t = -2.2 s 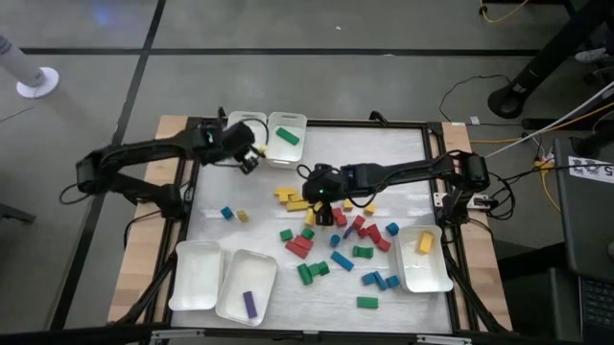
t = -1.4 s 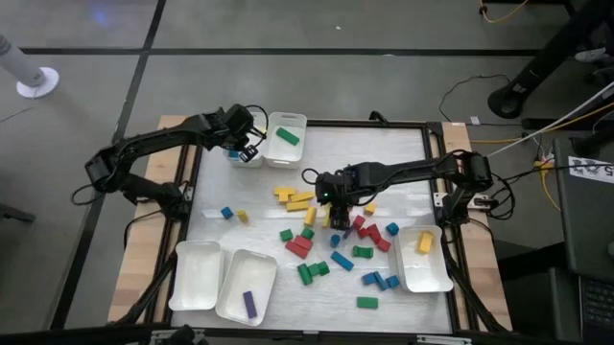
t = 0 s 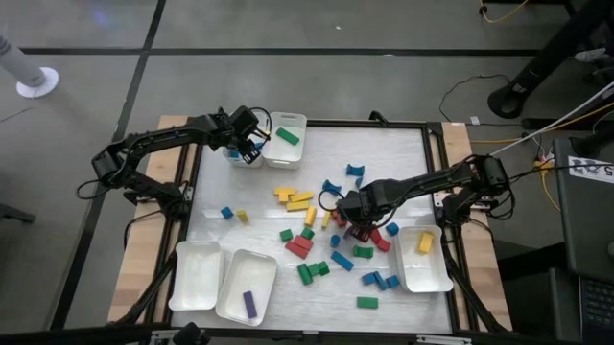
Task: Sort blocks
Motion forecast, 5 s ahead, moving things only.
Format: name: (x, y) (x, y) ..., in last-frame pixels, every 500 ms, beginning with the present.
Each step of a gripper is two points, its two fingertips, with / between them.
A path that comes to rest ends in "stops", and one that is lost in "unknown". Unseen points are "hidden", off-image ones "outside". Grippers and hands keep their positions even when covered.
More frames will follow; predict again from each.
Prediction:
red rectangular block: hidden hidden hidden hidden hidden hidden (312, 181) (309, 186) (306, 194) (303, 199) hidden
robot's left gripper: (242, 135)/(248, 143) (242, 135)/(248, 143) (242, 135)/(248, 143) (242, 135)/(248, 143) (243, 133)/(249, 141) (256, 135)/(262, 143) (277, 176)/(275, 187) (287, 188)/(285, 200) (292, 199)/(291, 209) (294, 202)/(293, 213) (301, 200)/(300, 210)
robot's right gripper: (364, 223)/(371, 211) (359, 225)/(365, 213) (356, 226)/(362, 214) (358, 224)/(361, 217) (360, 216)/(364, 209) (347, 192)/(350, 184) (318, 185)/(319, 174) (310, 194)/(311, 183) (305, 203)/(306, 193) (312, 204)/(314, 194) (331, 206)/(332, 197)

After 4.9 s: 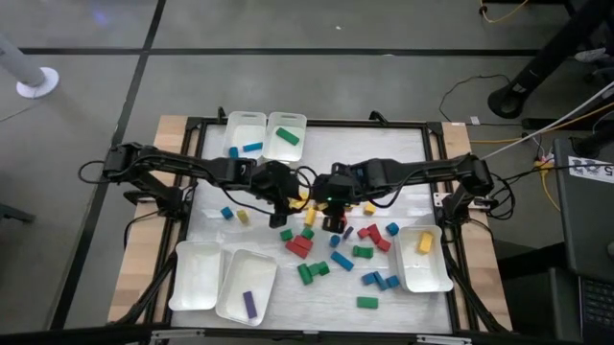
red rectangular block: hidden hidden (330, 211) (327, 209) (322, 207) (319, 205) (319, 205) (302, 209) (263, 224) hidden (206, 284)
robot's left gripper: (301, 200)/(301, 210) (301, 199)/(300, 210) (308, 198)/(307, 208) (310, 196)/(310, 207) (316, 202)/(315, 213) (316, 201)/(316, 212) (319, 203)/(318, 211) (312, 205)/(311, 212) (255, 227)/(254, 233) (208, 263)/(210, 269) (193, 270)/(199, 278)
robot's right gripper: (323, 208)/(325, 198) (358, 196)/(361, 187) (335, 213)/(337, 205) (324, 213)/(326, 205) (321, 210)/(322, 201) (320, 211)/(321, 202) (319, 210)/(320, 201) (319, 212)/(320, 200) (320, 216)/(321, 200) (329, 223)/(329, 207) (334, 230)/(333, 215)

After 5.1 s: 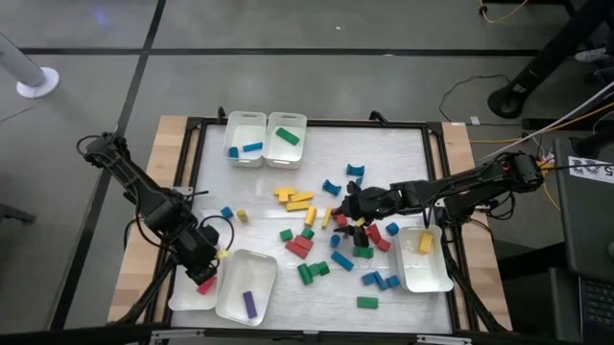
thin purple block: (348, 232) hidden hidden hidden hidden hidden (316, 233) (276, 267) (268, 273) (251, 265) (251, 265)
robot's left gripper: (193, 270)/(199, 277) (203, 261)/(209, 269) (204, 261)/(209, 269) (207, 258)/(212, 267) (207, 258)/(213, 266) (214, 251)/(220, 259) (225, 228)/(230, 237) (233, 209)/(238, 219) (234, 208)/(239, 217) (233, 208)/(238, 218) (238, 211)/(241, 222)
robot's right gripper: (334, 231)/(333, 216) (336, 240)/(331, 226) (337, 241)/(332, 227) (350, 238)/(344, 223) (351, 238)/(345, 226) (348, 232)/(347, 229) (317, 231)/(316, 227) (279, 269)/(277, 265) (271, 275)/(269, 271) (269, 272)/(264, 261) (270, 267)/(266, 255)

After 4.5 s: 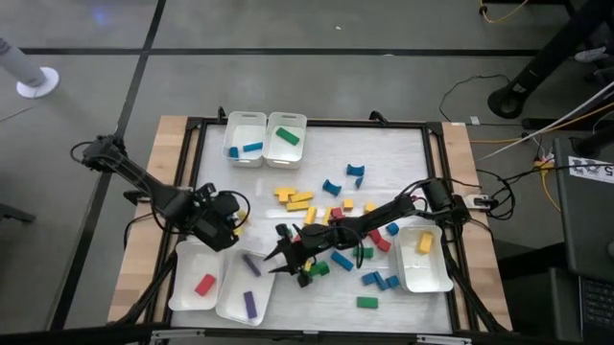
thin yellow block: (242, 216) hidden hidden hidden hidden (316, 211) (335, 217) (354, 224) hidden hidden hidden
robot's left gripper: (233, 208)/(238, 218) (238, 211)/(241, 222) (240, 208)/(243, 218) (244, 208)/(245, 212) (275, 210)/(276, 212) (326, 216)/(326, 218) (355, 227)/(354, 230) (355, 223)/(355, 226) (356, 225)/(355, 228) (356, 224)/(355, 229) (349, 211)/(348, 222)
robot's right gripper: (269, 272)/(264, 261) (270, 267)/(266, 255) (274, 266)/(270, 253) (285, 262)/(281, 250) (321, 228)/(320, 215) (352, 199)/(355, 186) (368, 210)/(373, 199) (372, 235)/(374, 222) (361, 233)/(363, 221) (365, 236)/(365, 233) (411, 242)/(412, 238)

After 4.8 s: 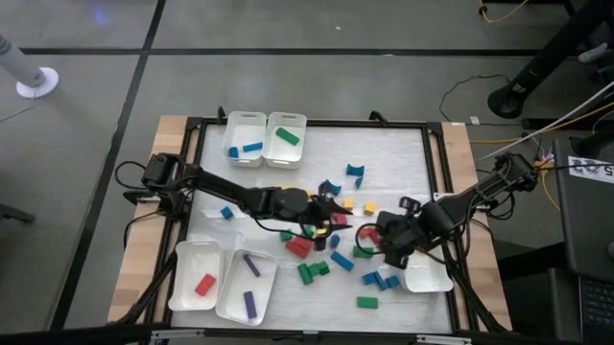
robot's left gripper: (352, 215)/(352, 225) (338, 204)/(337, 215) (302, 190)/(303, 200) (284, 185)/(285, 193) (283, 191)/(284, 199) (283, 193)/(284, 201) (284, 195)/(285, 202) (285, 197)/(285, 205) stops
robot's right gripper: (390, 237)/(391, 233) (422, 250)/(424, 246) (425, 254)/(427, 245) (428, 257)/(430, 248) (426, 256)/(428, 248) (424, 255)/(427, 247) (424, 255)/(426, 247) (423, 256)/(425, 248) (423, 256)/(425, 248) (421, 257)/(423, 249) (397, 241)/(400, 233)

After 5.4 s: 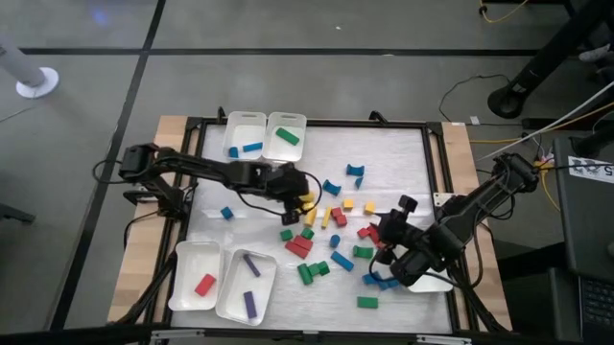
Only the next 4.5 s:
robot's left gripper: (307, 195)/(307, 202) (321, 207)/(321, 214) (319, 216)/(318, 223) (313, 226)/(311, 234) (313, 228)/(312, 235) (317, 231)/(315, 238) (319, 230)/(317, 238) (319, 230)/(317, 237) stops
robot's right gripper: (370, 223)/(374, 215) (357, 225)/(360, 217) (334, 241)/(337, 230) (331, 241)/(336, 226) (324, 242)/(328, 224) (315, 243)/(317, 223) (317, 242)/(319, 224) (318, 237)/(319, 228) (316, 238)/(317, 229) (324, 240)/(326, 230)

